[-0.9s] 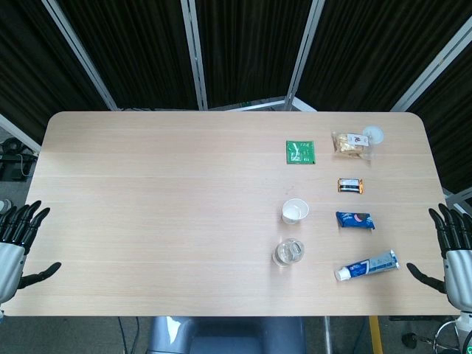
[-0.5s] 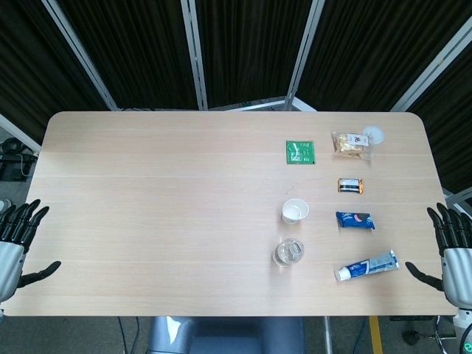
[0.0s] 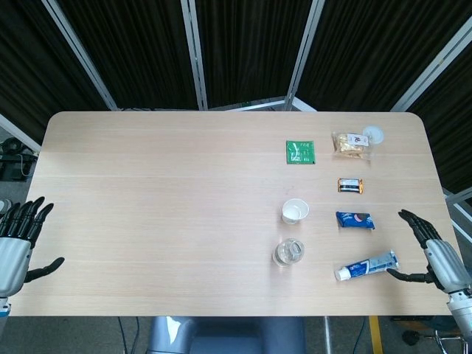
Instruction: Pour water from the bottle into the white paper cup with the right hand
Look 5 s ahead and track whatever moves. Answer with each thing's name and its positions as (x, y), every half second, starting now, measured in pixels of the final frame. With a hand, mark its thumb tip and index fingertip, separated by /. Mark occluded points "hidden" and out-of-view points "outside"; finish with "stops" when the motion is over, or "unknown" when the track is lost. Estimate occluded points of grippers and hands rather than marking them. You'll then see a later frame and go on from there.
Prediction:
clear plastic water bottle: (288, 252) (288, 252) (288, 252) (288, 252) (287, 253) (289, 250) (301, 243) (347, 212) (351, 204) (347, 202) (347, 200)
left robot hand: (63, 259)/(53, 204) (65, 257)/(55, 203) (64, 255)/(54, 202) (64, 254)/(53, 200) (64, 254)/(54, 200) (66, 255)/(58, 201) (66, 256)/(56, 201) (63, 257)/(50, 201) (61, 255)/(49, 198) stops
right robot hand: (387, 269)/(399, 212) (343, 277)/(333, 229) (316, 277)/(304, 233) (295, 275)/(283, 234) (284, 271)/(274, 236) (281, 265)/(275, 239) (289, 255)/(287, 235) (334, 223)/(334, 199) (341, 217)/(349, 187) (341, 212)/(337, 185) (341, 209)/(336, 182)

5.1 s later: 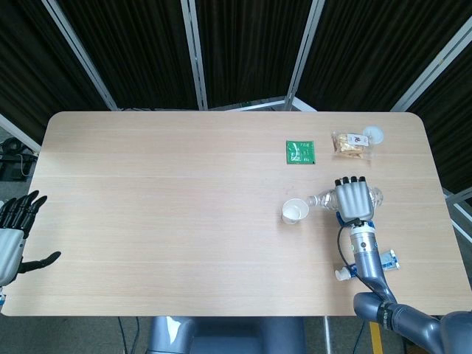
clear plastic water bottle: (347, 199) (349, 197) (350, 195) (351, 194) (352, 194) (351, 194) (342, 201) (339, 225) (309, 249) (279, 257) (277, 249)
right robot hand: (341, 209)/(336, 181) (342, 207)/(337, 180) (343, 206)/(338, 178) (344, 206)/(339, 178) (345, 206)/(340, 178) (344, 206)/(340, 178) (337, 214)/(337, 185) (327, 237)/(327, 213) (299, 263)/(295, 242) (272, 271)/(267, 249) (272, 263)/(268, 236)

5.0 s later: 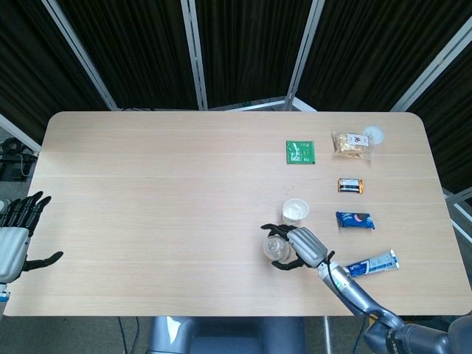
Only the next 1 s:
right robot hand: (272, 263)/(268, 236) (288, 261)/(282, 232) (316, 265)/(308, 215)

